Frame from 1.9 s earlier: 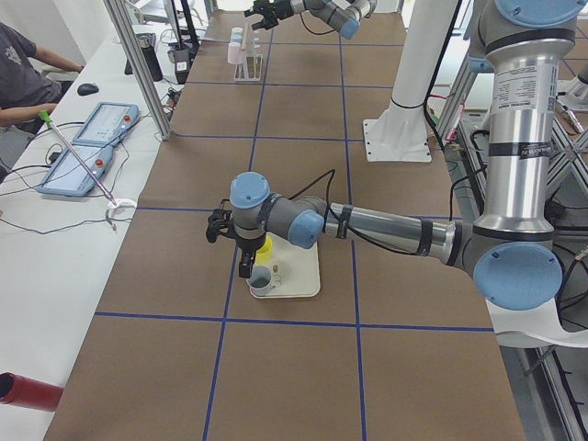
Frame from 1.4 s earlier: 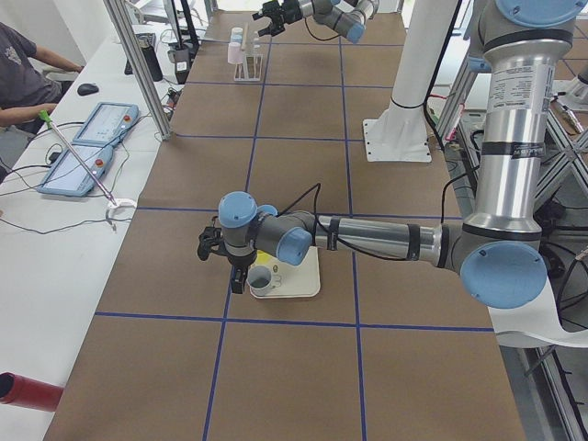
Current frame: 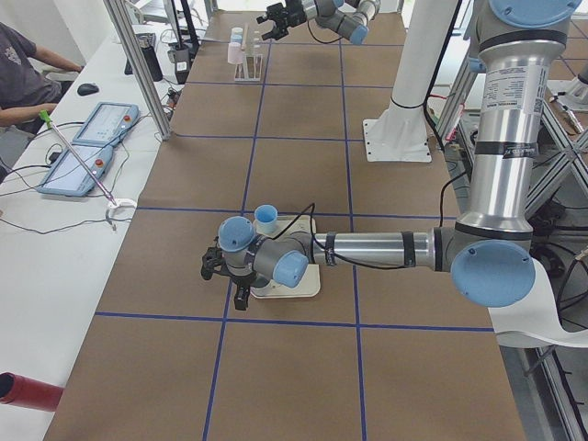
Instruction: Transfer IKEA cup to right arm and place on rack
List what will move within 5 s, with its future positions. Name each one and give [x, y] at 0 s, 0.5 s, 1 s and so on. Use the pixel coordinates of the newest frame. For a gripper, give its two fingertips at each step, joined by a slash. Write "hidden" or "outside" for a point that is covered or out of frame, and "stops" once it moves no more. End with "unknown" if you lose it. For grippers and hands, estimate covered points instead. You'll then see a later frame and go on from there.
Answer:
grey cup: [260, 280] [260, 280] [260, 280] [260, 280] [255, 279] [245, 277] [219, 242] [204, 218] hidden hidden hidden
robot's left gripper: [245, 304]/[252, 277] [250, 302]/[256, 277] [254, 296]/[257, 284] [255, 296]/[258, 286] [258, 286]/[258, 286] [242, 282]/[242, 281] [211, 257]/[211, 256] [215, 206]/[215, 205] [230, 170]/[229, 169] [236, 132]/[235, 131] [248, 96]/[247, 95]
robot's right gripper: [257, 23]/[262, 39] [257, 23]/[262, 39] [257, 23]/[262, 38] [257, 23]/[261, 38] [256, 23]/[261, 38] [256, 26]/[261, 40] [260, 26]/[264, 42] [268, 28]/[272, 47] [278, 33]/[282, 54] [280, 45]/[284, 65] [276, 46]/[282, 67]

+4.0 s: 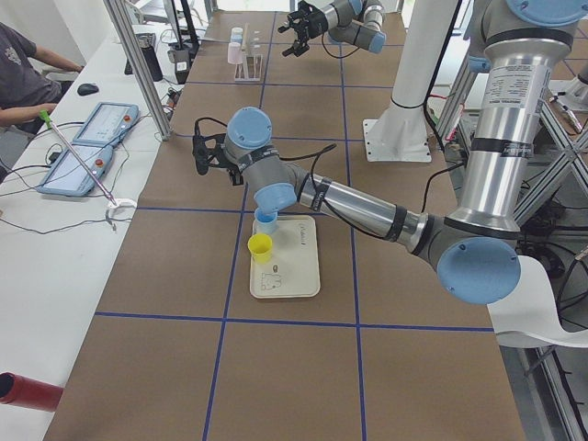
grey cup: hidden hidden hidden [254, 65] [265, 61] [273, 59] [274, 60] stops
robot's left gripper: [230, 169]/[230, 168] [236, 131]/[236, 130] [248, 95]/[248, 94] [265, 76]/[265, 75] [275, 70]/[275, 70] [279, 71]/[278, 70] [280, 70]/[279, 69] [282, 68]/[281, 68] [283, 67]/[283, 66] [283, 67]/[283, 67] [285, 74]/[282, 64]
robot's right gripper: [278, 33]/[282, 55] [280, 45]/[284, 66] [276, 46]/[282, 67] [274, 46]/[280, 69] [273, 44]/[280, 68] [272, 44]/[279, 67] [272, 45]/[279, 68] [272, 46]/[279, 69] [272, 47]/[278, 70] stops

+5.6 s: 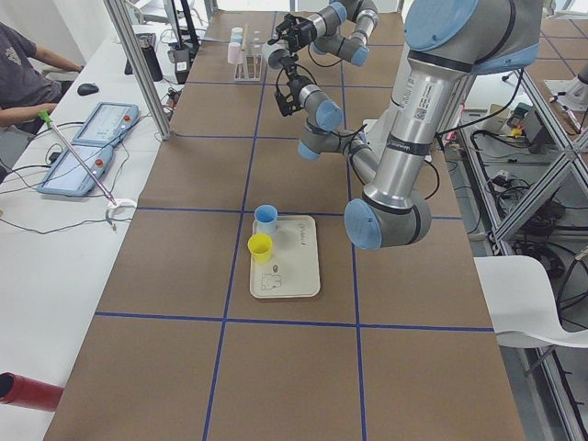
grey cup: [277, 57] [266, 54] [255, 51] [246, 45] [245, 27] [247, 12] [249, 11] [251, 12] [254, 14] [255, 19] [256, 23]
robot's left gripper: [288, 82]/[281, 60] [283, 92]/[279, 69] [263, 108]/[260, 82] [243, 135]/[242, 108] [233, 162]/[234, 134] [233, 208]/[237, 180] [235, 243]/[242, 215] [240, 254]/[247, 226] stops
robot's right gripper: [268, 46]/[272, 63] [260, 45]/[263, 59] [248, 46]/[250, 54] [243, 45]/[247, 46] [240, 27]/[245, 24] [242, 13]/[247, 7] [245, 4]/outside [247, 8]/[252, 1] [249, 17]/[254, 10] [251, 23]/[255, 16] [251, 25]/[255, 18]

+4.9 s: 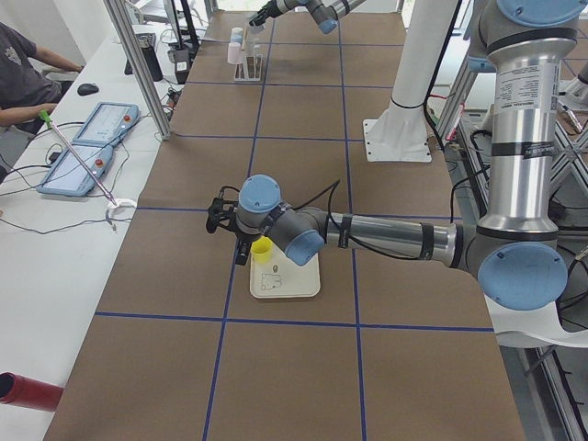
grey cup: [256, 23] [256, 24] [256, 25] [256, 26] [257, 35] stops
robot's left gripper: [241, 258]/[248, 230] [240, 258]/[248, 229] [240, 257]/[248, 229] [241, 258]/[248, 230] [241, 258]/[248, 230] [241, 258]/[248, 230] [244, 260]/[250, 231] [250, 264]/[255, 235] [259, 263]/[264, 236] [253, 266]/[256, 240] [254, 267]/[258, 242]
robot's right gripper: [251, 25]/[255, 18] [251, 26]/[255, 18] [251, 27]/[256, 19] [252, 28]/[256, 21] [252, 29]/[257, 19] [251, 28]/[257, 17] [249, 15]/[255, 8] outside/[252, 3] outside/[252, 13] [252, 2]/[256, 19] [253, 4]/[257, 22]

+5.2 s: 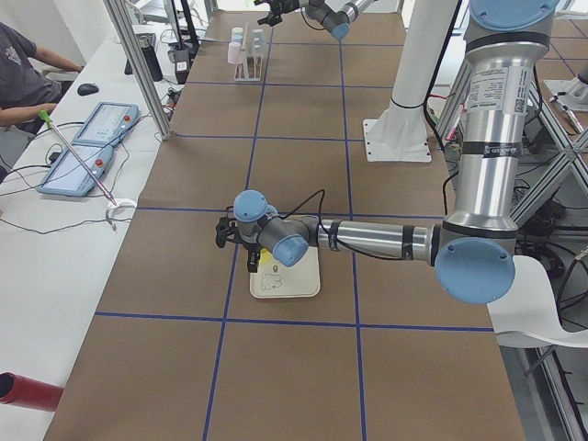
yellow cup: [261, 248] [261, 248] [261, 248] [258, 246] [237, 228] [215, 210] [208, 180] [213, 139] [230, 116] [249, 97] [268, 78]
robot's left gripper: [255, 268]/[259, 243] [256, 267]/[260, 247] [259, 265]/[261, 250] [260, 257]/[260, 256] [239, 251]/[239, 250] [217, 228]/[217, 227] [212, 194]/[212, 193] [219, 155]/[219, 154] [240, 118]/[239, 118] [267, 90]/[267, 89] [271, 88]/[271, 87]
robot's right gripper: [254, 5]/[257, 23] [254, 6]/[258, 24] [254, 7]/[258, 24] [254, 7]/[258, 25] [255, 11]/[259, 28] [257, 16]/[261, 33] [261, 20]/[264, 38] [264, 24]/[267, 42] [268, 28]/[271, 47] [273, 35]/[276, 55] [279, 45]/[282, 66]

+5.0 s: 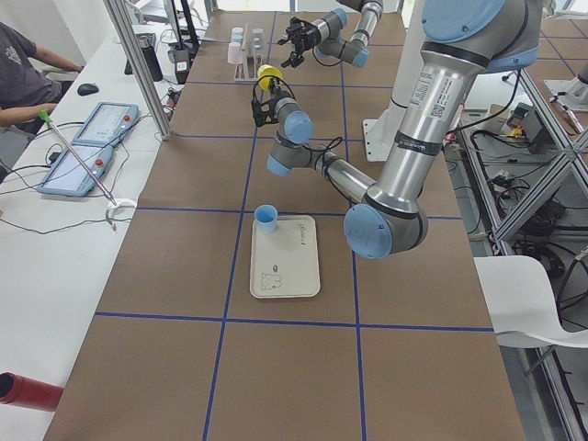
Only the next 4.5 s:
robot's left gripper: [271, 88]/[271, 88] [262, 89]/[262, 88] [257, 88]/[257, 88] [265, 88]/[265, 87] [271, 86]/[270, 86] [273, 85]/[273, 84] [276, 83]/[276, 82] [277, 82]/[277, 81] [278, 83]/[277, 81] [280, 94]/[276, 74]
robot's right gripper: [278, 46]/[281, 67] [275, 56]/[279, 77] [271, 59]/[276, 81] [269, 59]/[273, 81] [268, 61]/[272, 82] [267, 61]/[271, 82] [266, 61]/[271, 82] [266, 61]/[271, 82] [264, 64]/[267, 79] [262, 62]/[265, 78]

